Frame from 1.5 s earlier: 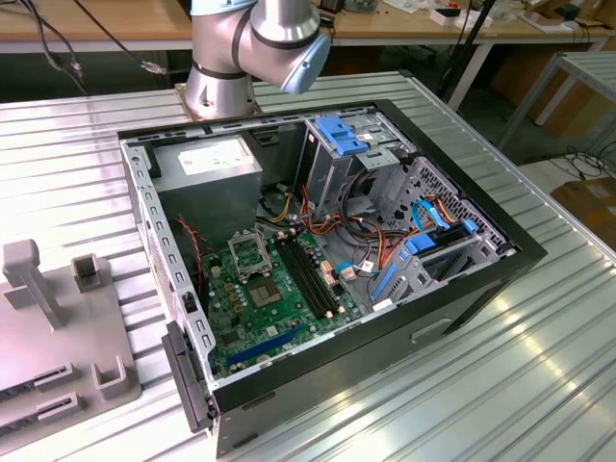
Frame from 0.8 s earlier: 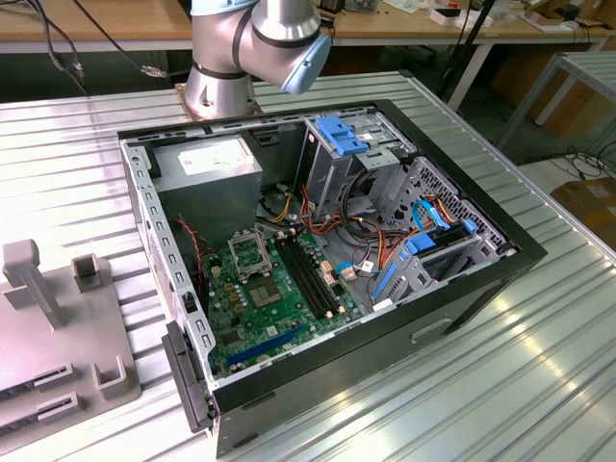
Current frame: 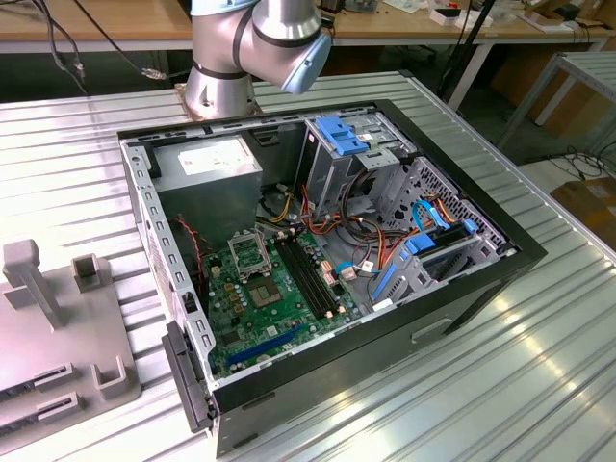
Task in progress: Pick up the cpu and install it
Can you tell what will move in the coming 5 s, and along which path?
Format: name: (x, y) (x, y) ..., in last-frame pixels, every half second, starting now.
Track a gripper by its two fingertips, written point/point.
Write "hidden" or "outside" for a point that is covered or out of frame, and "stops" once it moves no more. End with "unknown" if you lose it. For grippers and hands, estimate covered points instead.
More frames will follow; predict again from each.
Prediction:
gripper: outside outside outside outside outside outside outside outside (2, 223)/outside (10, 222)/outside (20, 220)/outside

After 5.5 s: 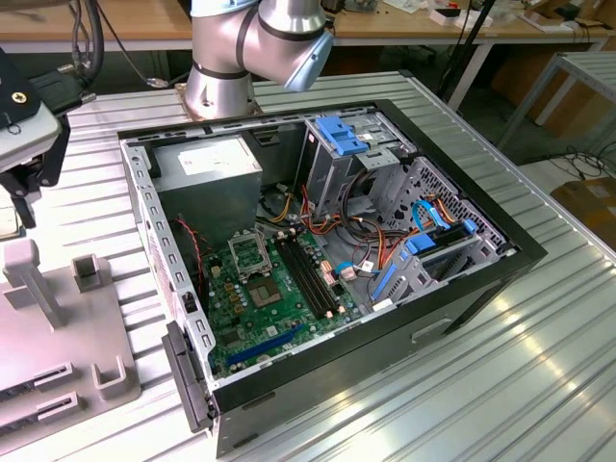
square silver CPU: (0, 225) (9, 223) (14, 222) (20, 220) (27, 219) (34, 218) (43, 216) (50, 215) (59, 213) (68, 211) (76, 210)
gripper: (27, 219)/outside (36, 217)/outside (42, 216)/outside (49, 215)/outside (55, 213)/(2, 223) (61, 212)/(9, 222) (71, 210)/(19, 220) (78, 209)/(27, 218) (86, 207)/(36, 217) (93, 206)/(44, 215) (100, 204)/(52, 214)

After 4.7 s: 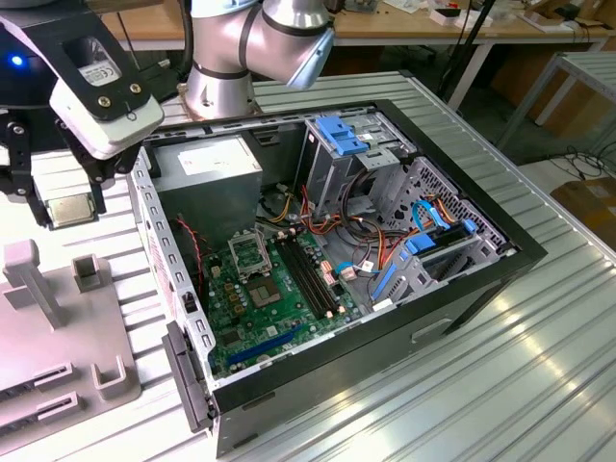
square silver CPU: (71, 211) (79, 209) (87, 207) (94, 206) (100, 205) (106, 204) (113, 202) (121, 201) (131, 199) (140, 197) (148, 195)
gripper: (96, 205)/(47, 215) (104, 204)/(56, 213) (111, 203)/(63, 212) (116, 202)/(69, 210) (122, 200)/(76, 209) (129, 199)/(83, 208) (135, 198)/(90, 206) (144, 196)/(99, 205) (152, 195)/(109, 203) (161, 193)/(118, 201) (168, 192)/(126, 200)

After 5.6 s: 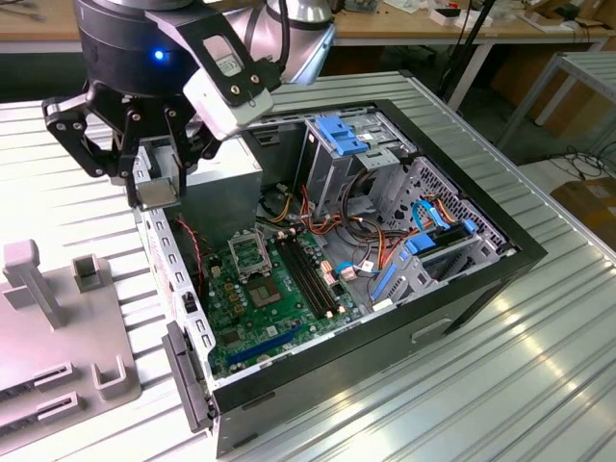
square silver CPU: (157, 193) (167, 192) (177, 190) (183, 189) (190, 188) (199, 187) (207, 187) (214, 189) (222, 192) (234, 192) (246, 192)
gripper: (176, 190)/(135, 198) (185, 188)/(145, 196) (194, 187)/(155, 194) (203, 185)/(165, 192) (206, 186)/(168, 193) (216, 184)/(178, 192) (224, 184)/(188, 191) (228, 188)/(192, 195) (238, 189)/(203, 196) (251, 188)/(217, 196) (264, 189)/(232, 196)

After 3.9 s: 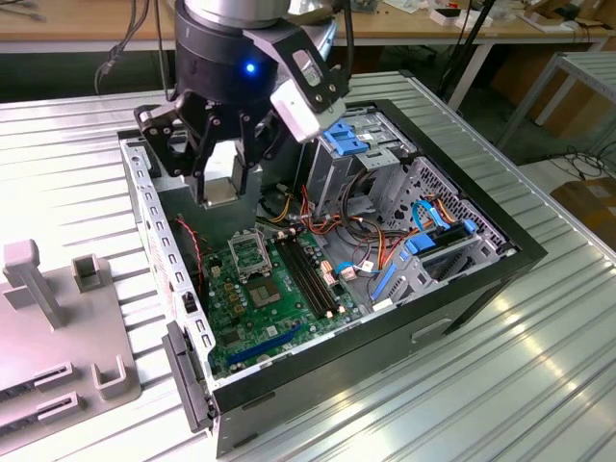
square silver CPU: (219, 192) (231, 192) (243, 192) (255, 192) (260, 192) (260, 192) (260, 193) (260, 194) stops
gripper: (236, 189)/(200, 196) (248, 189)/(214, 196) (262, 189)/(229, 196) (271, 188)/(239, 196) (272, 189)/(240, 196) (272, 189)/(240, 196) (272, 190)/(240, 197) stops

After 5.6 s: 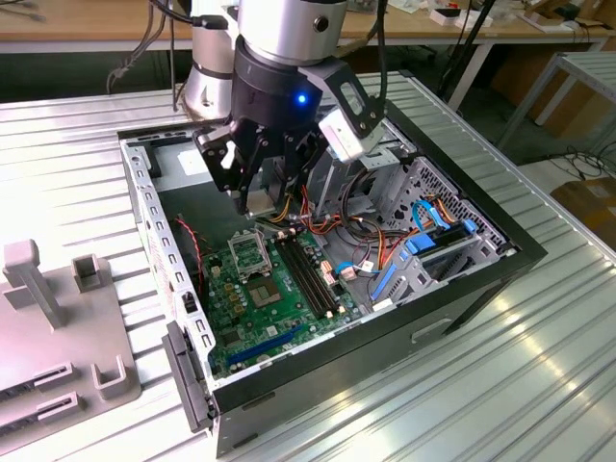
square silver CPU: (260, 203) (260, 207) (261, 209) (262, 210) (262, 211) (262, 213) (262, 215) (262, 217) (262, 219) (265, 221) (267, 222)
gripper: (272, 200)/(241, 208) (273, 206)/(242, 213) (274, 208)/(243, 216) (274, 208)/(243, 216) (274, 209)/(243, 216) (273, 211)/(243, 219) (273, 214)/(243, 221) (274, 216)/(244, 224) stops

